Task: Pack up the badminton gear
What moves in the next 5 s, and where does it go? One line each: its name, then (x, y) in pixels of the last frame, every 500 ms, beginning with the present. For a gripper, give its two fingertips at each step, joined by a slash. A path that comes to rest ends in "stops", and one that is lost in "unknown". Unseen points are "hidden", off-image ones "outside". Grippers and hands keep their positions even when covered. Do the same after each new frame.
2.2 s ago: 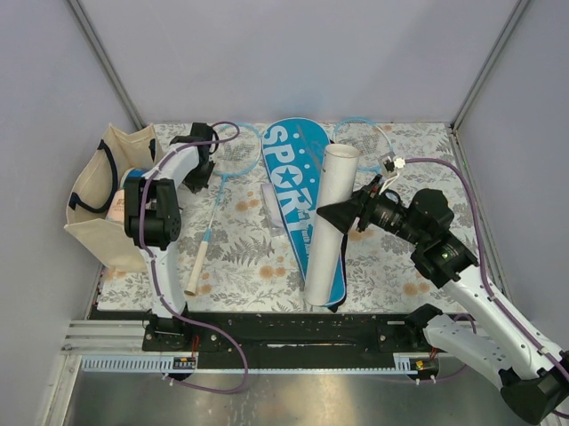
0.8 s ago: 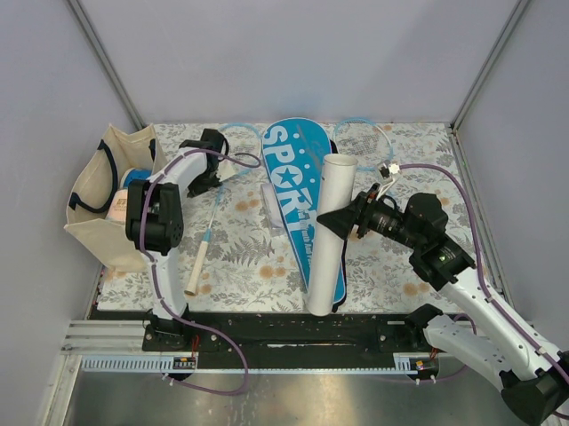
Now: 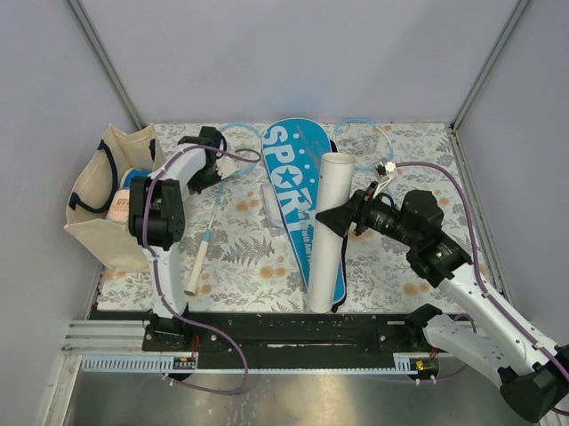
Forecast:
white shuttlecock tube: (329, 233) (333, 240) (341, 233) (329, 248) (316, 263) (305, 270) (306, 273) (313, 275) (310, 274) (305, 271) (306, 269)
white shuttlecock: (228, 166) hidden (233, 148) (242, 165) (251, 183) (258, 192) hidden hidden hidden hidden hidden
robot's left gripper: (193, 193)/(193, 193) (220, 153)/(220, 153) (229, 133)/(229, 133) (237, 160)/(237, 160) (241, 172)/(241, 172) (249, 181)/(249, 181) (266, 196)/(266, 196) (272, 211)/(272, 211) (266, 211)/(270, 218) (260, 198)/(269, 207) (255, 200)/(266, 205)
robot's right gripper: (317, 214)/(330, 207) (320, 222)/(334, 215) (324, 220)/(340, 209) (308, 241)/(319, 230) (295, 254)/(308, 240) (287, 264)/(299, 249) (283, 264)/(295, 249) (288, 264)/(300, 248) (288, 268)/(298, 251) (286, 265)/(296, 248) (286, 263)/(296, 245)

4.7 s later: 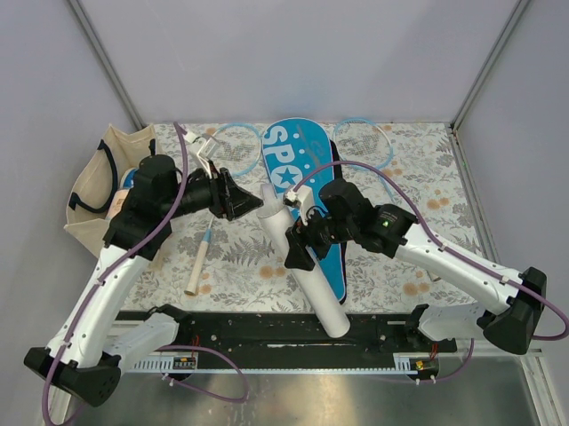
white shuttlecock tube: (303, 269) (308, 270) (309, 268) (291, 243) (276, 217) (270, 216) (268, 220) (267, 222) (257, 216) (249, 224) (247, 227)
robot's left gripper: (252, 194)/(263, 201) (259, 207)/(270, 212) (248, 202)/(268, 211) (236, 185)/(255, 207) (252, 222)/(264, 243) (266, 219)/(275, 235) (273, 227)/(281, 243) (273, 234)/(279, 245) (261, 223)/(271, 233) (248, 226)/(259, 239) (250, 234)/(260, 248)
robot's right gripper: (286, 264)/(296, 246) (289, 263)/(300, 245) (288, 261)/(299, 243) (275, 238)/(288, 221) (265, 202)/(279, 190) (260, 205)/(272, 195) (262, 203)/(274, 195) (266, 207)/(281, 201) (296, 219)/(310, 219) (351, 221)/(362, 230) (382, 243)/(389, 252)

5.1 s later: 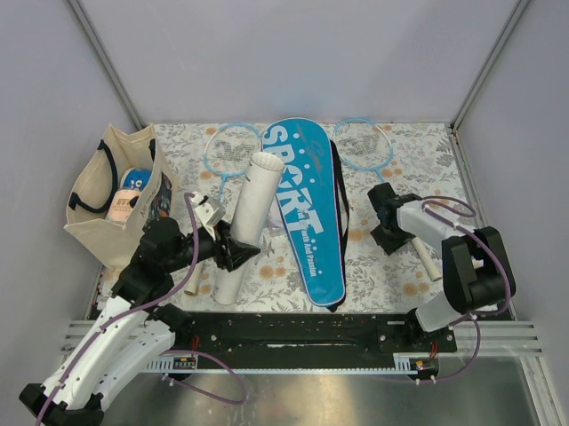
white shuttlecock tube: (247, 227) (247, 227) (246, 228) (252, 234) (257, 233) (259, 232) stops
translucent round tube lid: (384, 248) (384, 248) (380, 243) (358, 201) (334, 184) (330, 205) (324, 209) (318, 212) stops
robot's right gripper: (381, 244)/(388, 252) (381, 245)/(383, 249) (378, 243)/(378, 243) (356, 185)/(356, 185) (344, 183)/(344, 183) (335, 207)/(335, 207) (330, 212)/(330, 212) (326, 209)/(326, 209) (325, 211)/(325, 211) stops

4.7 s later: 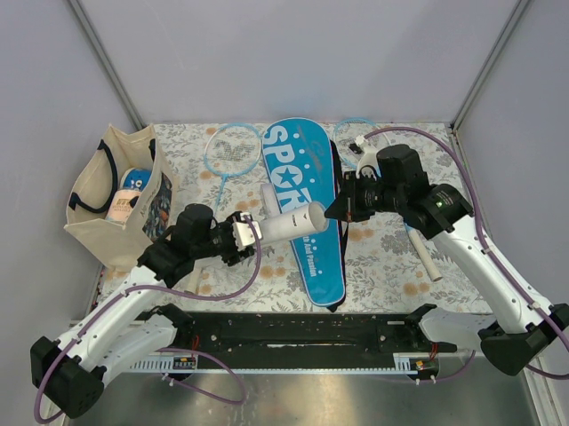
white shuttlecock tube: (261, 233) (261, 233) (261, 233) (262, 230) (262, 228) (266, 212) (269, 203) (271, 203) (302, 195) (367, 179) (421, 182)
translucent round tube lid: (317, 216) (317, 215) (316, 213) (314, 203) (312, 192) (295, 153) (286, 129) (289, 128) (324, 122) (394, 113) (424, 111)
robot's left gripper: (251, 230)/(257, 250) (250, 230)/(256, 249) (251, 231)/(257, 250) (252, 239)/(260, 255) (252, 240)/(261, 256) (264, 220)/(275, 233) (274, 209)/(284, 220) (276, 211)/(287, 221) (268, 208)/(287, 226) (249, 213)/(270, 235) (241, 217)/(264, 239)
robot's right gripper: (325, 214)/(325, 214) (323, 215)/(325, 214) (317, 213)/(324, 213) (313, 207)/(322, 207) (310, 201)/(327, 200) (327, 190)/(345, 186) (291, 193)/(305, 188) (256, 190)/(272, 189) (269, 182)/(284, 184) (361, 163)/(380, 171) (411, 158)/(436, 161)

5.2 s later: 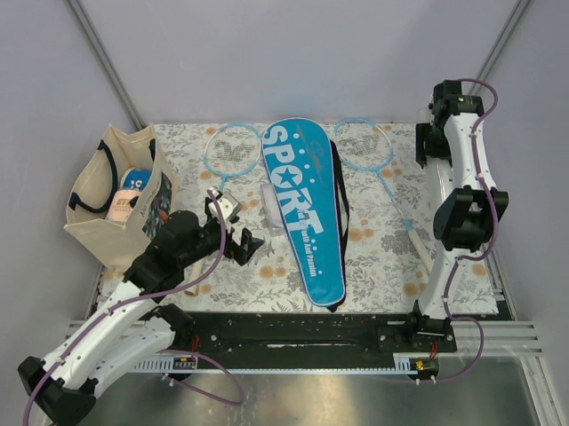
white shuttlecock tube: (437, 184) (437, 200) stops
translucent round tube lid: (427, 112) hidden hidden hidden hidden hidden (413, 150) stops
robot's left gripper: (240, 218)/(263, 240) (236, 216)/(261, 237) (235, 215)/(260, 236) (230, 218)/(258, 231) (219, 220)/(248, 231) (214, 218)/(244, 228) (221, 223)/(250, 232) (240, 236)/(264, 242) (274, 250)/(296, 258) (301, 255)/(323, 264) (308, 258)/(326, 266)
robot's right gripper: (424, 167)/(449, 166) (419, 188)/(444, 185) (417, 187)/(444, 185) (411, 171)/(440, 172) (362, 206)/(382, 211) (339, 232)/(353, 236) (333, 247)/(343, 249) (333, 248)/(336, 248) (324, 247)/(324, 247) (319, 238)/(319, 238) (319, 238)/(319, 238)

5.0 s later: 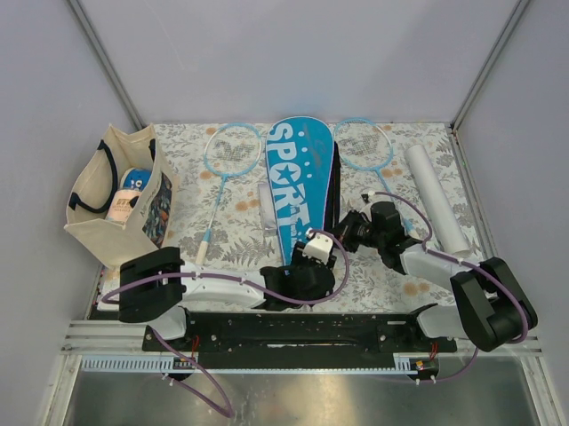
light blue badminton racket: (388, 190) (388, 190) (388, 190) (388, 190) (388, 190) (386, 191) (383, 192) (378, 199) (375, 222) (371, 245) (361, 261)
robot's left gripper: (309, 258)/(326, 266) (317, 265)/(317, 265) (307, 267)/(307, 267) (307, 269)/(307, 270) (307, 268)/(307, 268) (311, 267)/(311, 267) (313, 266)/(313, 266) (316, 263)/(316, 263) (317, 260)/(317, 260) (320, 260)/(320, 260) (324, 263)/(324, 263)
robot's right gripper: (319, 238)/(319, 238) (321, 241)/(322, 242) (345, 195)/(354, 197) (372, 184)/(388, 185) (386, 190)/(402, 191) (385, 195)/(396, 195) (386, 197)/(388, 197) (378, 188)/(379, 188) (377, 205)/(378, 205) (374, 246)/(376, 246) (357, 259)/(359, 260)

